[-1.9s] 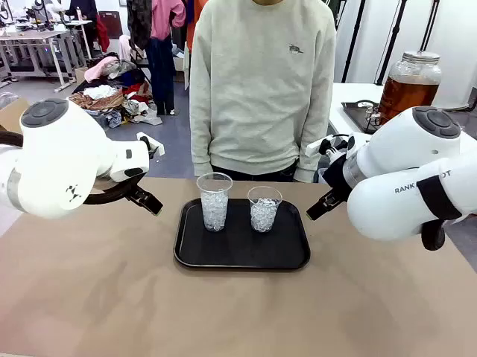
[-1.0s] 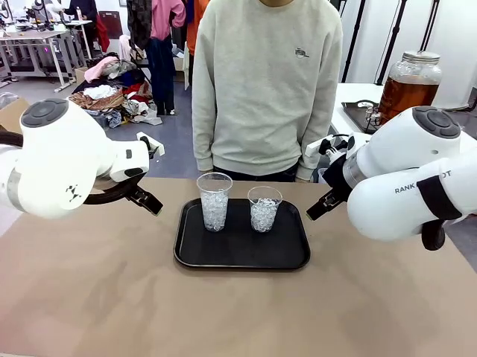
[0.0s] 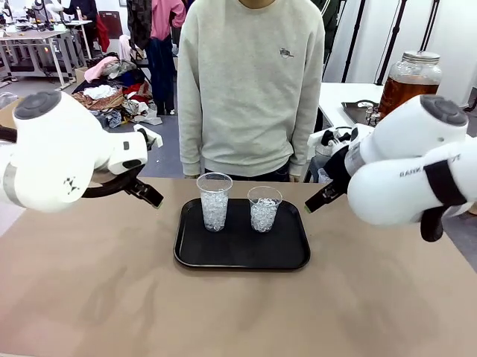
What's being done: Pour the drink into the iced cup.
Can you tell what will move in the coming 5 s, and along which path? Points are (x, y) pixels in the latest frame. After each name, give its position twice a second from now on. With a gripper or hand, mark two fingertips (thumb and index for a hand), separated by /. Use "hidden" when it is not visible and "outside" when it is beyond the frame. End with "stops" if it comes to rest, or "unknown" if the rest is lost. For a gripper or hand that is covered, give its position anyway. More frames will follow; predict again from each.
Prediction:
hand on the left: outside outside outside outside outside outside outside outside (198, 176)/(193, 178) (179, 132)/(176, 138) (204, 123)/(209, 131)
robot's left gripper: (158, 207)/(134, 192) (154, 182)/(130, 176) (143, 173)/(123, 178) (143, 173)/(122, 177) (138, 149)/(121, 167) (135, 131)/(124, 157) (142, 136)/(136, 163) (144, 143)/(140, 173) stops
robot's right gripper: (334, 194)/(309, 209) (342, 181)/(317, 186) (350, 181)/(330, 174) (351, 182)/(331, 175) (351, 179)/(334, 162) (357, 169)/(350, 139) (358, 170)/(358, 136) stops

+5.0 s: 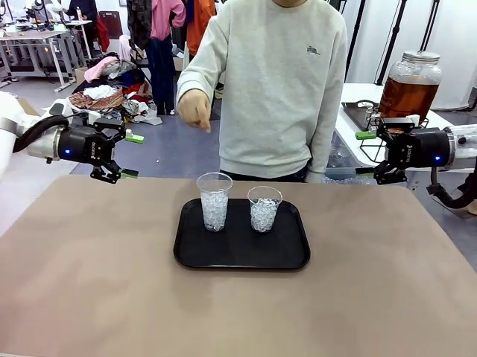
hand on the left: (204, 123)/(209, 131) (206, 133)/(212, 145) (209, 143)/(216, 160) (209, 147)/(216, 168) (208, 147)/(215, 167) (207, 143)/(215, 164) (209, 140)/(216, 161) (208, 138)/(216, 160) (207, 137)/(215, 158) (206, 136)/(214, 156) (205, 135)/(213, 155)
robot's left gripper: (144, 143)/(139, 174) (144, 143)/(139, 174) (144, 143)/(139, 174) (144, 143)/(139, 174) (143, 144)/(137, 173) (137, 148)/(132, 164) (138, 159)/(134, 169) (137, 160)/(134, 164) (143, 172)/(144, 161) (156, 183)/(156, 168) (156, 184)/(156, 168)

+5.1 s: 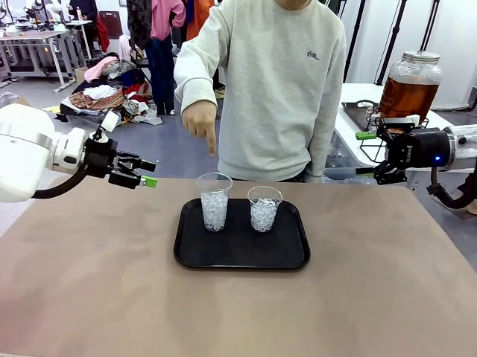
hand on the left: (205, 135)/(212, 155) (204, 137)/(212, 157) (204, 137)/(212, 157) (204, 136)/(212, 155) (203, 133)/(210, 150) (200, 125)/(200, 132) (214, 158)/(210, 161) outside outside outside outside
robot's left gripper: (156, 184)/(156, 168) (162, 193)/(165, 173) (170, 199)/(175, 181) (179, 203)/(185, 184) (179, 204)/(185, 185) (185, 205)/(189, 186) (193, 210)/(197, 191) (197, 213)/(202, 194) (201, 215)/(206, 196) (203, 216)/(209, 198) (209, 215)/(214, 197)

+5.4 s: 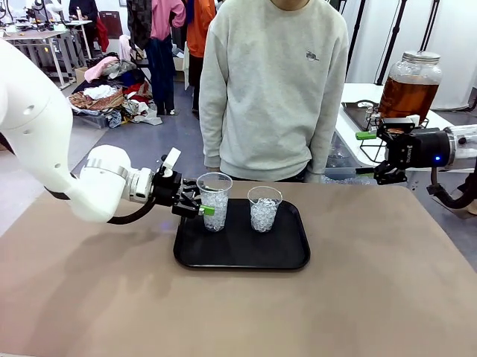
tall clear plastic cup with ice: (215, 202) (215, 202) (216, 200) (217, 196) (217, 181) (219, 153) (219, 148) (220, 142) (221, 139) stops
hand on the left: outside outside outside outside outside outside outside outside (250, 113)/(212, 92) (241, 123)/(208, 110) (241, 123)/(208, 110)
robot's left gripper: (214, 213)/(218, 195) (219, 213)/(223, 195) (224, 213)/(227, 196) (227, 208)/(229, 196) (228, 189)/(229, 178) (231, 155)/(230, 145) (232, 146)/(231, 137) stops

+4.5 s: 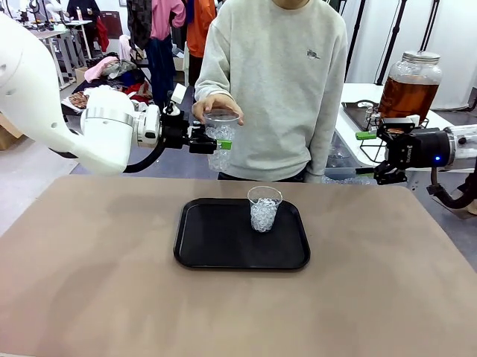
tall clear plastic cup with ice: (221, 139) (221, 138) (221, 138) (221, 138) (221, 138) (220, 138) (224, 137) (224, 136) (227, 136) (267, 134) (330, 124)
hand on the left: (241, 123)/(208, 110) (241, 123)/(208, 110) (242, 122)/(207, 111) (242, 122)/(207, 111) (242, 122)/(206, 112) (240, 121)/(203, 112) (244, 120)/(207, 111) (244, 119)/(207, 110) (247, 117)/(214, 111) (274, 114)/(279, 110) (343, 109)/(354, 101)
hand on the right: outside outside outside outside outside outside outside outside (303, 182)/(307, 186) (299, 142)/(295, 150) (319, 119)/(341, 123)
robot's left gripper: (232, 147)/(231, 137) (232, 147)/(231, 137) (232, 147)/(231, 137) (232, 147)/(231, 137) (232, 146)/(231, 136) (229, 148)/(228, 135) (215, 154)/(215, 138) (190, 173)/(193, 155) (175, 194)/(179, 173) (168, 205)/(172, 183) (168, 205)/(172, 184)

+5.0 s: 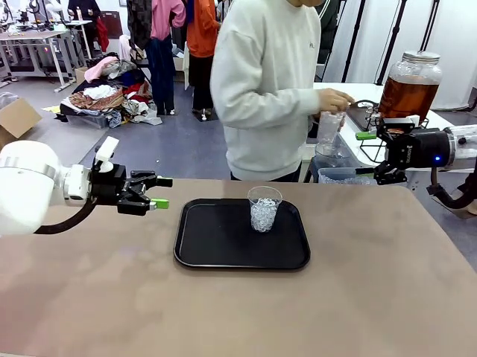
tall clear plastic cup with ice: (330, 124) (341, 131) (349, 135) (352, 136) (353, 136) stops
hand on the left: (343, 109)/(354, 101) (361, 109)/(369, 103) (371, 109)/(378, 104) (370, 108)/(376, 104) (372, 107)/(378, 103) (374, 105)/(380, 102) (376, 105)/(382, 101) (377, 105)/(383, 101) (377, 105)/(383, 101) (377, 105)/(383, 101) (372, 107)/(377, 103)
hand on the right: (319, 119)/(341, 123) (335, 129)/(349, 125) (346, 134)/(355, 126) (349, 132)/(358, 126) stops

